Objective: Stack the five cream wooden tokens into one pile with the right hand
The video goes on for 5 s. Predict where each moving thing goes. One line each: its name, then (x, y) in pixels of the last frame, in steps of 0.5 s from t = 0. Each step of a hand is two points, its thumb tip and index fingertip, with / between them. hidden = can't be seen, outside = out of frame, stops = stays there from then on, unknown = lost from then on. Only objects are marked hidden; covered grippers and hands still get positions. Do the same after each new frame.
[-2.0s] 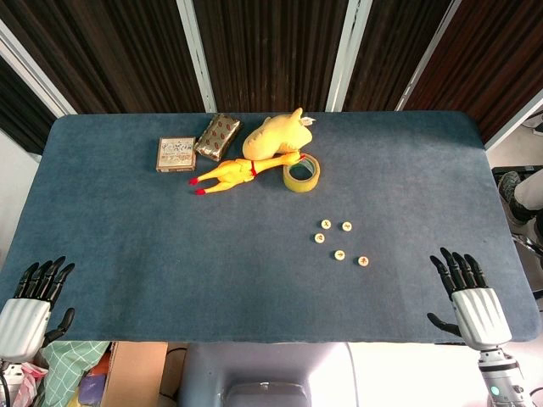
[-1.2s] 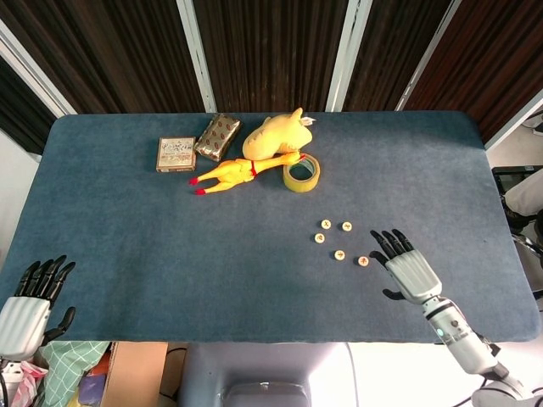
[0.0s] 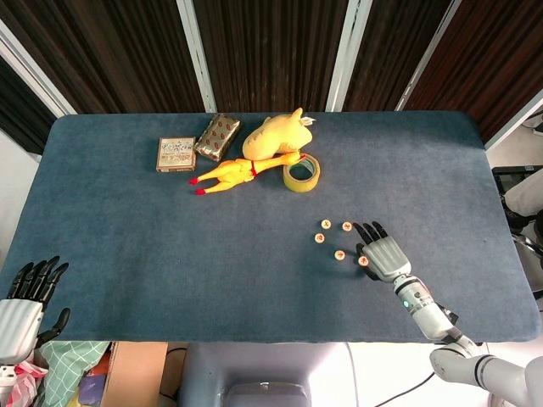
cream wooden token: (363, 261) (344, 251) (342, 253) stops
right robot hand: (365, 267)/(360, 255) (345, 258)/(341, 245) (344, 260)/(340, 247) (343, 260)/(339, 248) (346, 258)/(340, 236) (358, 234)/(354, 214) (352, 231)/(347, 213) (348, 235)/(344, 218) (348, 235)/(344, 221) (347, 235)/(345, 223) (341, 240)/(339, 228)

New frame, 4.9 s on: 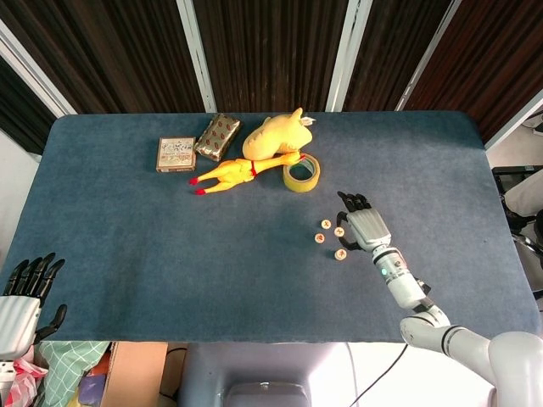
cream wooden token: (339, 231) (344, 247) (344, 253) stops
cream wooden token: (319, 238) (319, 238) (319, 238) (319, 238) (319, 238) (319, 238) (319, 238) (319, 238) (319, 237) (329, 245) (348, 256)
right robot hand: (340, 238)/(339, 226) (346, 254)/(342, 241) (347, 259)/(343, 246) (346, 255)/(340, 238) (337, 244)/(331, 225) (322, 242)/(316, 224) (320, 245)/(315, 227) (321, 244)/(316, 231) (321, 242)/(316, 231) (331, 252)/(326, 238) (350, 263)/(344, 249)

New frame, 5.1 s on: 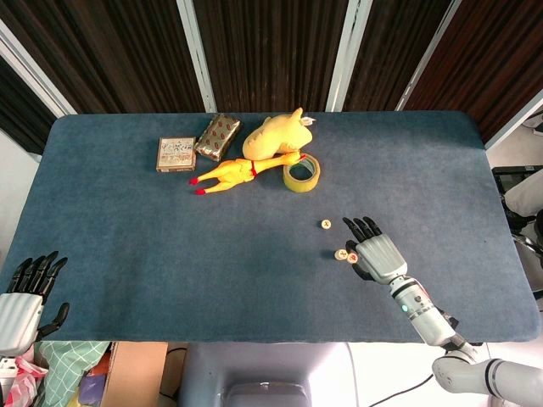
cream wooden token: (326, 224) (326, 224) (326, 224) (326, 224) (326, 224) (326, 224) (326, 224) (326, 224) (326, 224) (319, 226) (342, 256)
right robot hand: (354, 265)/(349, 251) (351, 259)/(347, 245) (348, 260)/(343, 246) (347, 260)/(341, 245) (350, 244)/(345, 227) (344, 222)/(341, 204) (325, 230)/(322, 212) (326, 233)/(323, 217) (326, 231)/(324, 218) (320, 232)/(317, 220) (344, 263)/(339, 249)

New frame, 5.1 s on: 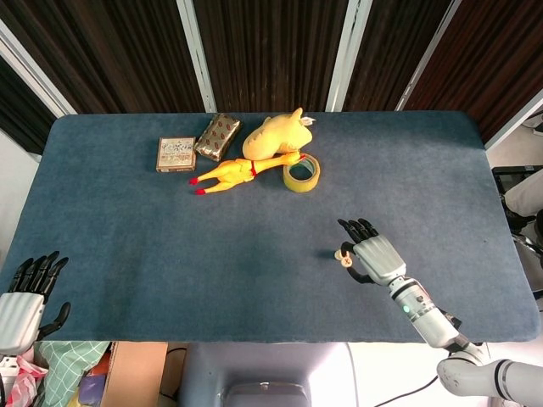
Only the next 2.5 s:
cream wooden token: (346, 262) (349, 254) (347, 250) stops
right robot hand: (349, 269)/(344, 254) (351, 261)/(347, 247) (349, 257)/(344, 244) (347, 259)/(342, 246) (353, 255)/(345, 235) (405, 284)/(404, 241)

